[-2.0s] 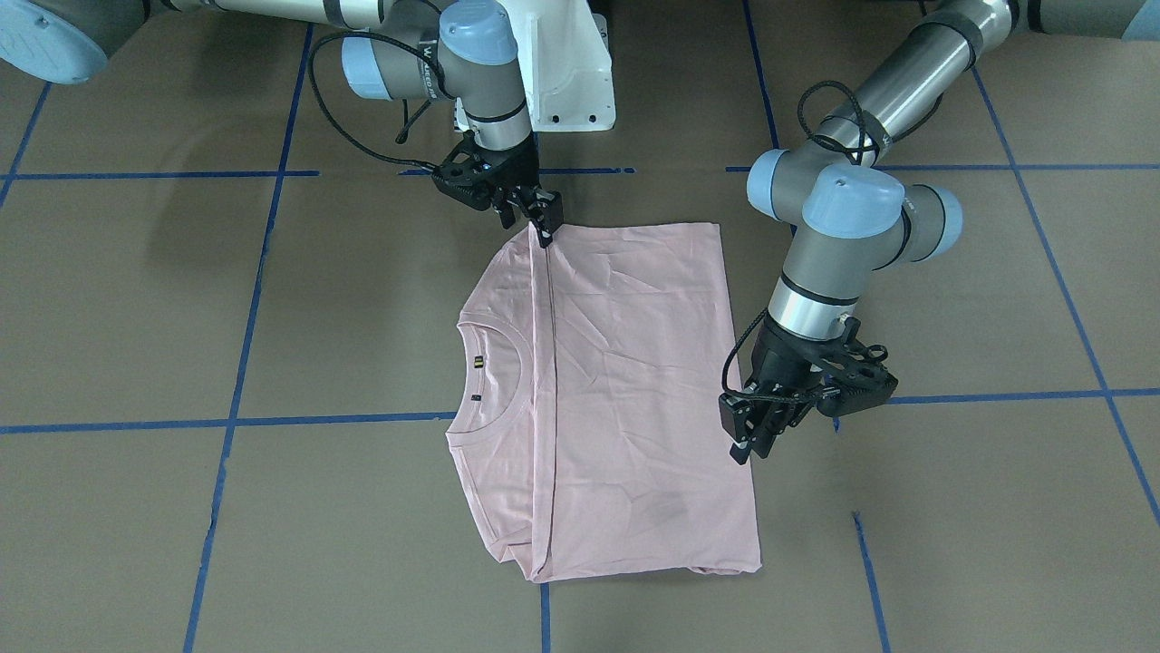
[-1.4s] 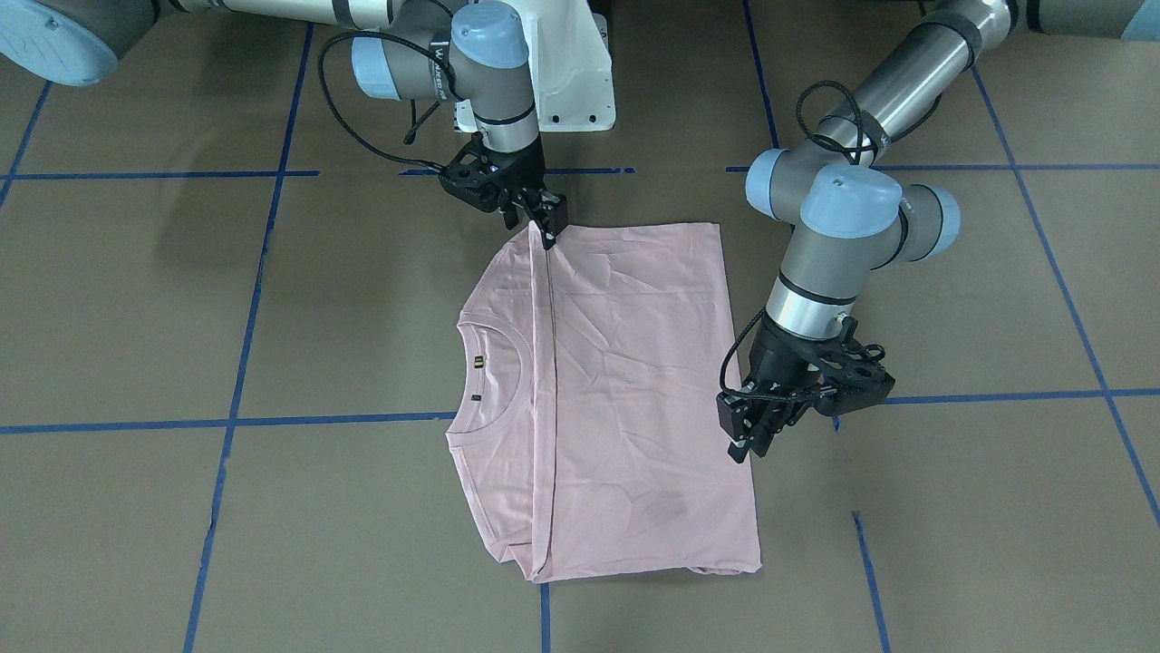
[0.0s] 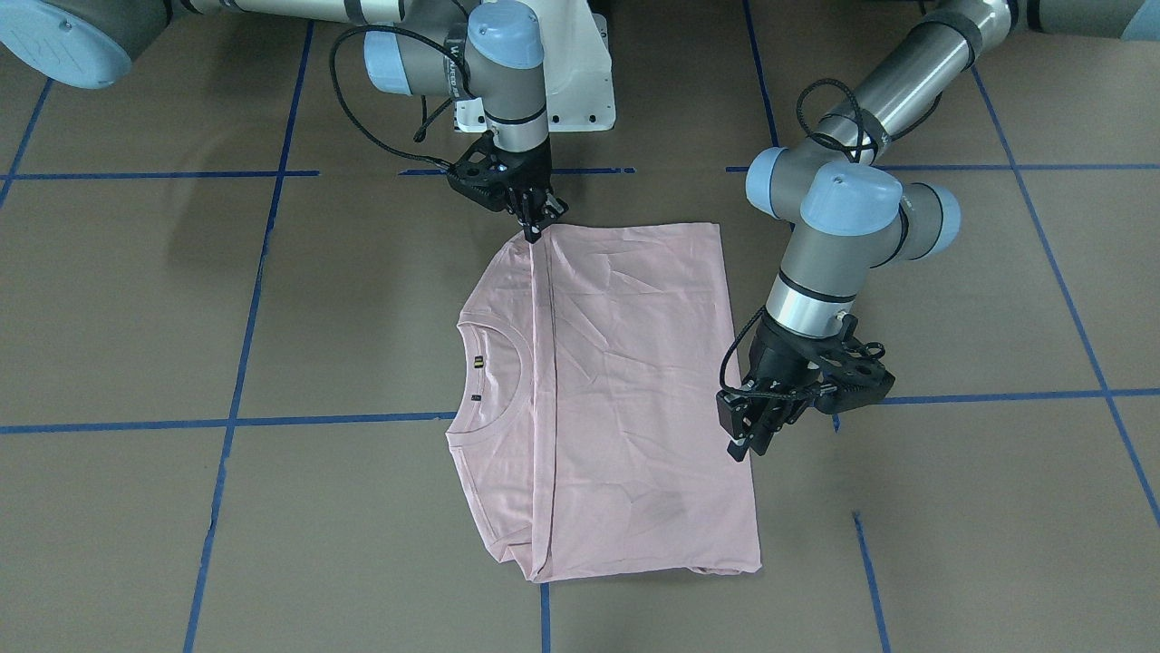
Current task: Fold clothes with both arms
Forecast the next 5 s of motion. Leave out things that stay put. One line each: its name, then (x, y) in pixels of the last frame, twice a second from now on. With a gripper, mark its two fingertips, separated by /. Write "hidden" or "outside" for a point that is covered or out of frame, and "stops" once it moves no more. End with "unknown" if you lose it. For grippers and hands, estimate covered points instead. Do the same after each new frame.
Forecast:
robot's left gripper: (755, 454)/(734, 460) (755, 447)/(735, 452) (753, 445)/(733, 450) (750, 444)/(730, 449) (746, 441)/(726, 447) (745, 441)/(725, 446) (744, 440)/(724, 446) (745, 440)/(724, 446) (723, 401)/(704, 406) (700, 267)/(679, 272) (704, 231)/(677, 239)
robot's right gripper: (534, 240)/(534, 240) (526, 241)/(526, 241) (514, 245)/(514, 245) (518, 253)/(506, 245) (530, 256)/(499, 237) (531, 258)/(498, 238) (530, 257)/(503, 241) (522, 249)/(521, 248) (521, 237)/(520, 236) (509, 231)/(507, 230) (511, 229)/(509, 229)

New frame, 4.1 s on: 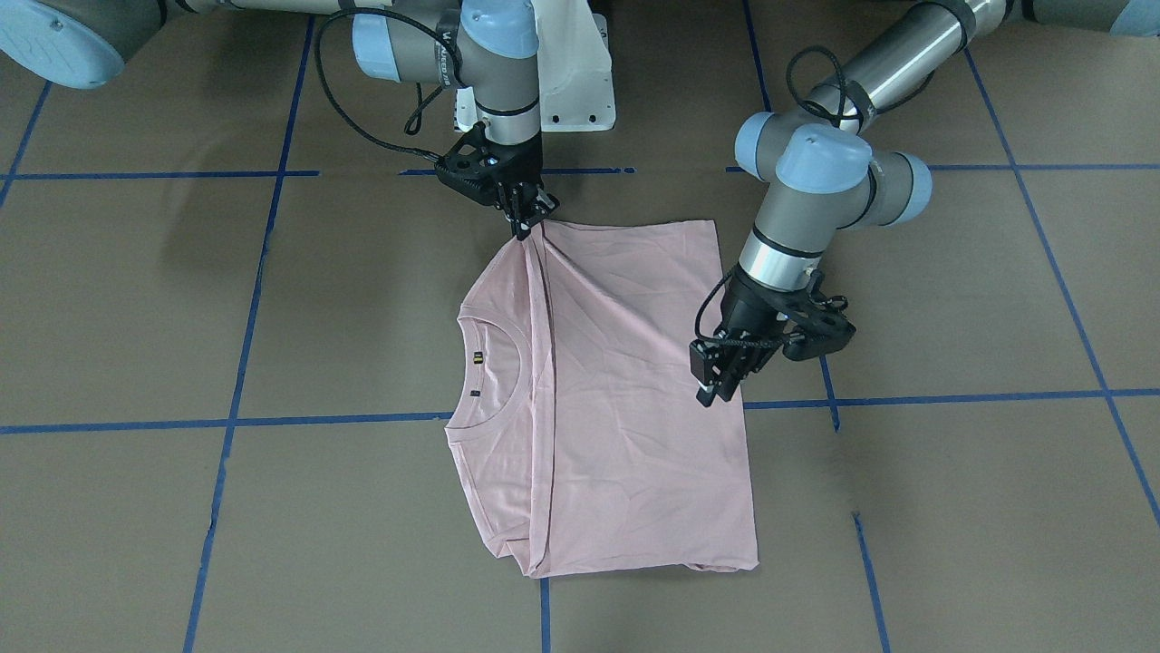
pink T-shirt: (609, 399) (603, 391) (600, 388) (600, 388) (599, 386) (593, 358) (582, 342) (571, 326) (572, 338) stops
robot's left gripper: (717, 386)/(699, 390) (700, 260)/(678, 265) (705, 229)/(678, 237) (702, 219)/(678, 227) (692, 221)/(691, 221) (678, 185)/(677, 185) (652, 113)/(651, 113) (673, 223)/(673, 223) (698, 315)/(697, 315) (717, 384)/(714, 385) (744, 407)/(710, 415)
robot's right gripper: (520, 236)/(518, 235) (509, 231)/(507, 230) (511, 229)/(509, 228) (513, 228)/(511, 227) (514, 228)/(512, 227) (510, 197)/(508, 196) (485, 139)/(484, 139) (503, 246)/(501, 245) (511, 339)/(509, 338) (496, 414)/(487, 408) (497, 456)/(444, 427)

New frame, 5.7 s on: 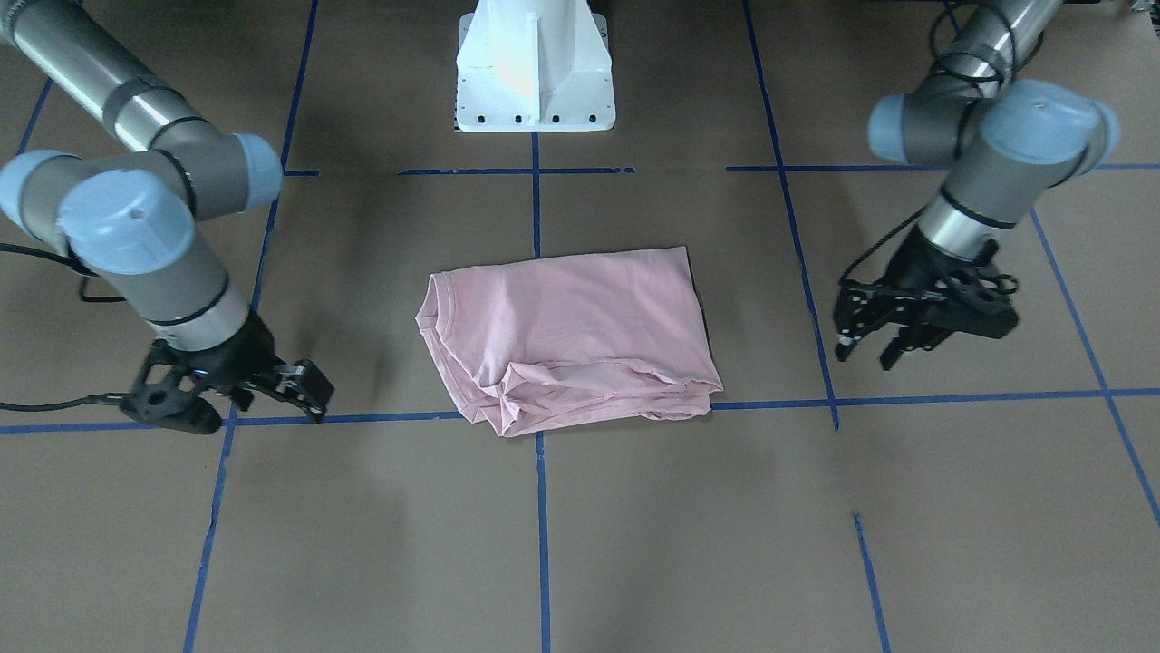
robot's left gripper: (856, 371)/(816, 364) (1111, 355)/(1059, 336) outside outside outside outside outside outside outside outside outside
robot's right gripper: (329, 421)/(263, 409) (89, 349)/(13, 356) outside outside outside stops

